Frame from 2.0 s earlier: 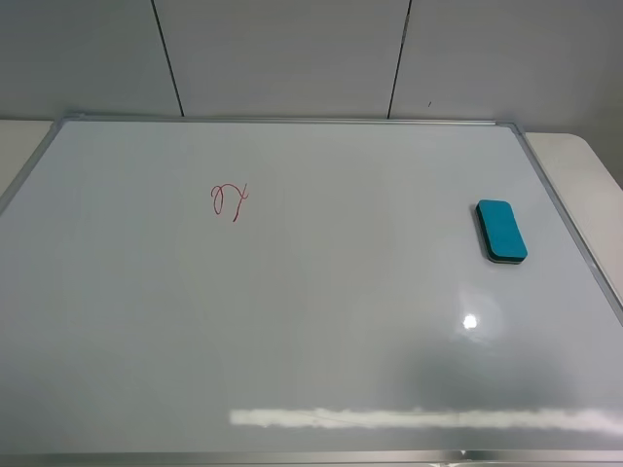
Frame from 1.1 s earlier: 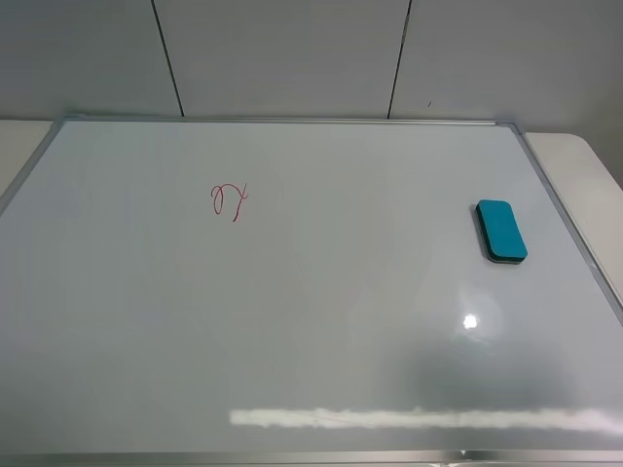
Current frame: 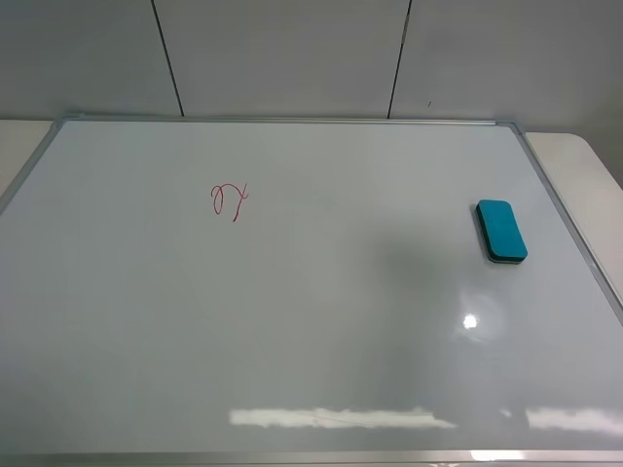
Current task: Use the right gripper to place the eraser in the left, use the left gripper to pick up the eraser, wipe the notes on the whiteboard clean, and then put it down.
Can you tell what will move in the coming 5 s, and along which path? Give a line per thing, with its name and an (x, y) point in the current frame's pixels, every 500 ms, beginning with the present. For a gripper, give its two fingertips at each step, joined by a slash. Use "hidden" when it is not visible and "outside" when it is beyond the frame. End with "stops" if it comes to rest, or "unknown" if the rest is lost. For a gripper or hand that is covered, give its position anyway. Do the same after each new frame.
teal whiteboard eraser: (501, 232) (501, 232) (501, 232) (501, 232) (481, 232) (438, 232) (382, 238) (278, 260) (159, 262) (94, 271) (93, 271)
right gripper: outside (597, 150)/(601, 153) (571, 164)/(575, 166) (531, 195)/(536, 198) (481, 218)/(486, 221) (438, 221)/(444, 224) (382, 229)/(388, 232) (278, 249)/(284, 252) (162, 256)/(167, 258) (110, 246)/(115, 249) (176, 157)/(181, 160)

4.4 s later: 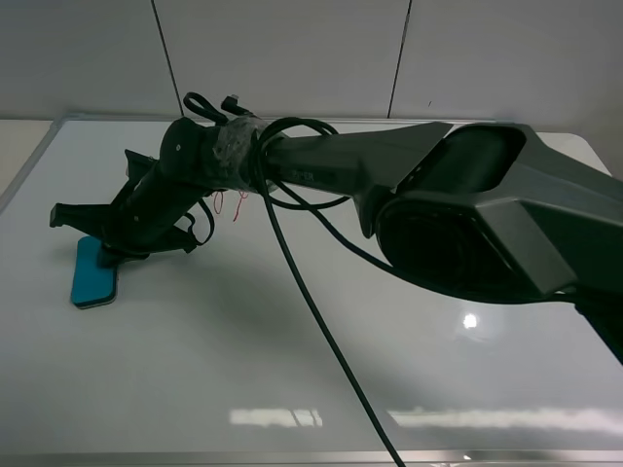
right gripper: (97, 264)/(102, 267) (163, 175)/(168, 178) (229, 86)/(233, 89) (307, 13)/(311, 15) (385, 6)/(388, 7) outside outside outside outside outside outside

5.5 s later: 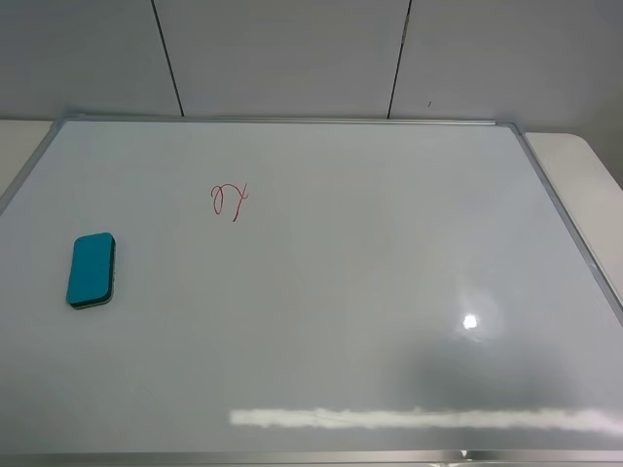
left gripper: outside outside outside outside outside outside outside outside (35, 268)/(124, 253) (51, 274)/(135, 263) (56, 279)/(138, 267)

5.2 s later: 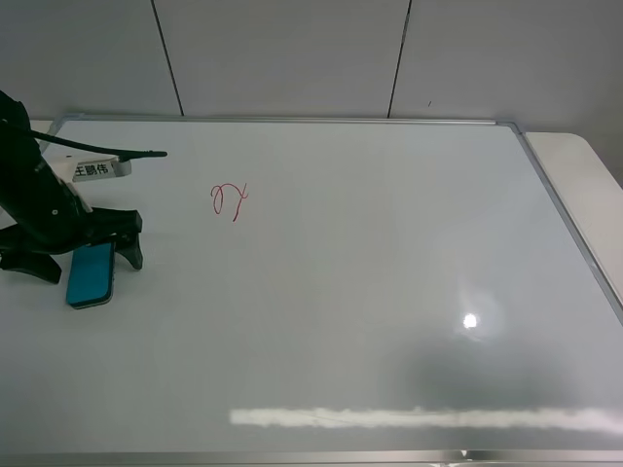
teal whiteboard eraser: (92, 270) (92, 271) (97, 265) (104, 223) (132, 197) (163, 185) (175, 197) (203, 196) (233, 196) (225, 188) (197, 181)
left gripper: (57, 281)/(139, 268) (63, 282)/(135, 270) (76, 273)/(117, 266) (82, 230)/(125, 225) (111, 203)/(150, 199) (145, 191)/(180, 189) (158, 200)/(192, 201) (186, 198)/(219, 201) (216, 197)/(248, 201) (208, 189)/(239, 194) (180, 184)/(211, 188)

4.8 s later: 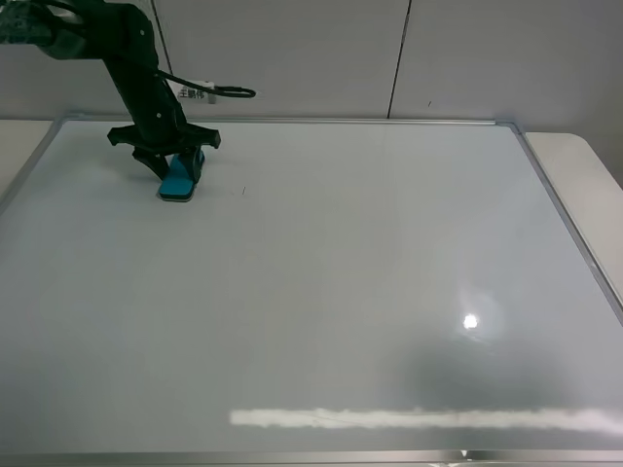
teal whiteboard eraser: (181, 175) (221, 191) (261, 207) (256, 198) (189, 178) (156, 167) (116, 212) (110, 239) (111, 258) stops
left gripper: (164, 179)/(196, 181) (204, 192)/(235, 198) (244, 204)/(274, 214) (239, 197)/(268, 206) (171, 177)/(201, 184) (137, 168)/(171, 174) (93, 217)/(133, 219) (88, 244)/(128, 245) (89, 263)/(129, 263) (87, 267)/(127, 268) (86, 265)/(127, 268)

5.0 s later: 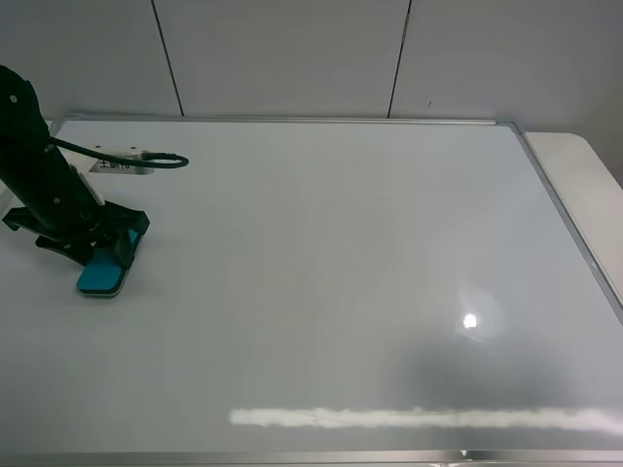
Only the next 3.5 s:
left gripper: (86, 265)/(128, 268) (79, 252)/(150, 256) (49, 195)/(130, 197) outside outside outside outside outside

